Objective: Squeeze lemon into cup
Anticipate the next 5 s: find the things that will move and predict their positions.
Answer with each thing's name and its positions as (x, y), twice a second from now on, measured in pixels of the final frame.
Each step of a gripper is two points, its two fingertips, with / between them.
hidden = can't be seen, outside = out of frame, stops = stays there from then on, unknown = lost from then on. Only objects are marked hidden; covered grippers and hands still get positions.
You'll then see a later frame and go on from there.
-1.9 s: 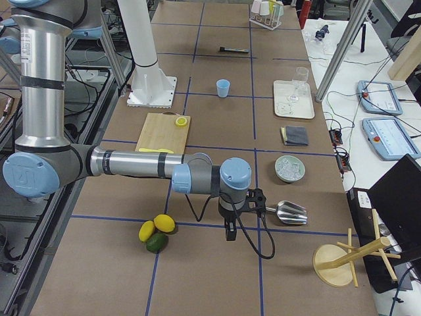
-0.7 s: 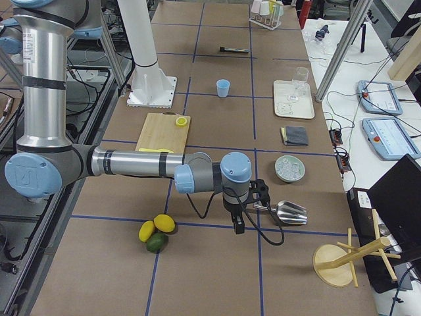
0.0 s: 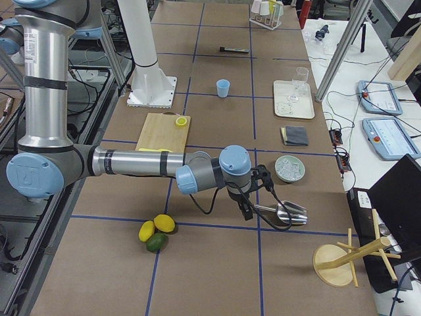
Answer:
robot's right gripper: (238, 194)/(246, 215) (241, 177)/(247, 198) (233, 136)/(239, 154) (219, 113)/(223, 129) (206, 103)/(208, 117) (191, 106)/(193, 118) (181, 110)/(184, 121) (181, 115)/(183, 126) stops

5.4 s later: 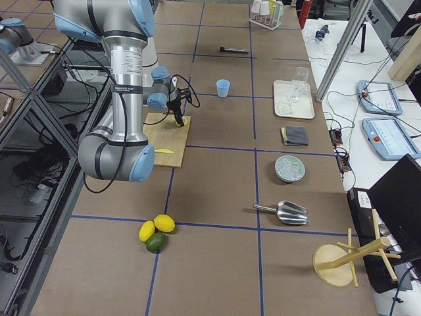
yellow lemon slice: (182, 120) (182, 120) (182, 120) (182, 121) (182, 121) (184, 120) (186, 118) (188, 116) (189, 114) (189, 112) (193, 105)
robot's right gripper: (181, 118)/(183, 126) (181, 118)/(183, 126) (181, 118)/(183, 127) (181, 119)/(183, 127) (182, 119)/(183, 126) (182, 118)/(183, 126) (185, 116)/(186, 124) (187, 114)/(188, 121) (188, 112)/(189, 118) (188, 111)/(189, 117) (188, 107)/(189, 113)

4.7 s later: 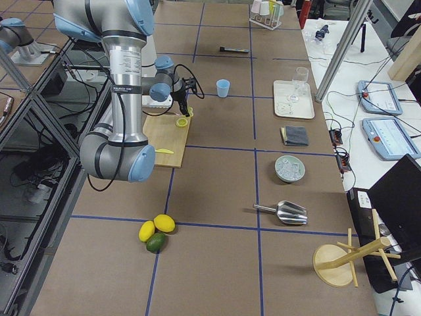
yellow lemon slice: (189, 112) (195, 101) (201, 90) (208, 80) (219, 73) (221, 75) (223, 77) hidden hidden hidden hidden
robot's right gripper: (187, 110)/(188, 116) (190, 102)/(190, 107) (196, 87)/(197, 93) (208, 79)/(208, 84) (219, 72)/(219, 77) (224, 73)/(224, 78) (223, 76)/(223, 81) (223, 75)/(223, 81) (222, 73)/(223, 81) (229, 79)/(232, 89) (243, 105)/(250, 117)

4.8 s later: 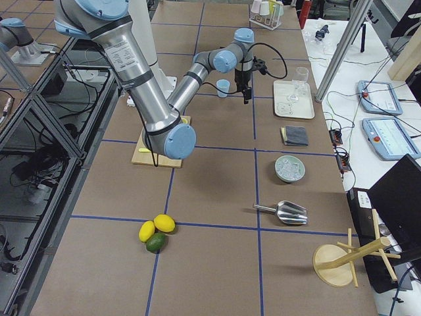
metal muddler with black tip: (234, 50) (234, 50) (234, 50) (234, 50) (234, 50) (235, 50) (236, 49) (238, 47) (245, 42) (252, 38) (255, 34)
robot's left gripper: outside outside/(246, 3) (245, 23)/(244, 28) (240, 39)/(240, 45) (240, 47)/(239, 51) (239, 50)/(239, 54) (239, 52)/(238, 54) (243, 49)/(242, 50) (251, 43)/(250, 45) (259, 40)/(257, 42) (264, 32)/(261, 33)
robot's right gripper: (239, 94)/(246, 105) (243, 136)/(248, 150) (236, 163)/(240, 180) (229, 178)/(232, 197) (223, 188)/(227, 207) stops

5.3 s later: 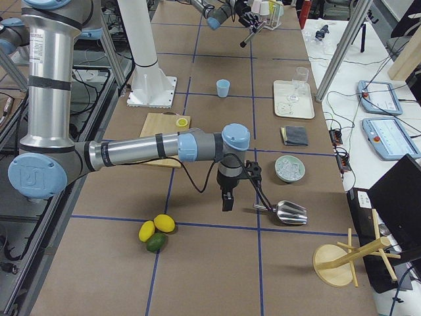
metal muddler with black tip: (253, 34) (243, 46) (238, 55) (235, 61) (233, 67) (231, 71) (230, 75) (231, 68) (235, 62) (241, 56) (242, 52)
robot's left gripper: (259, 32)/(256, 33) (247, 42)/(243, 43) (240, 56)/(236, 57) (238, 62)/(234, 63) (237, 64)/(234, 65) (237, 70)/(234, 71) (235, 72)/(232, 73) (235, 64)/(232, 65) (242, 62)/(238, 62) (247, 58)/(244, 59) (250, 51)/(249, 53)
robot's right gripper: (223, 190)/(225, 210) (223, 191)/(225, 212) (224, 192)/(225, 213) (224, 192)/(225, 213) (224, 193)/(225, 213) (224, 193)/(225, 213) (224, 193)/(225, 213) (223, 193)/(225, 214) (217, 194)/(217, 215) (213, 197)/(212, 219) (212, 198)/(211, 220)

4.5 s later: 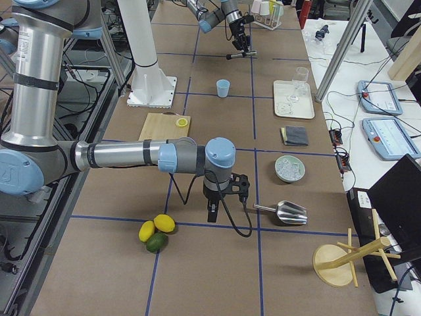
metal muddler with black tip: (241, 55) (242, 51) (243, 48) (243, 44) (241, 45) (240, 45) (239, 46) stops
robot's left gripper: (248, 57)/(245, 58) (250, 51)/(249, 53) (250, 46)/(250, 48) (247, 44)/(248, 47) (245, 45)/(245, 48) (245, 46)/(245, 49) (244, 47)/(244, 49) (242, 48)/(242, 51) (241, 47)/(241, 51) (242, 42)/(240, 50) (248, 22)/(244, 31)

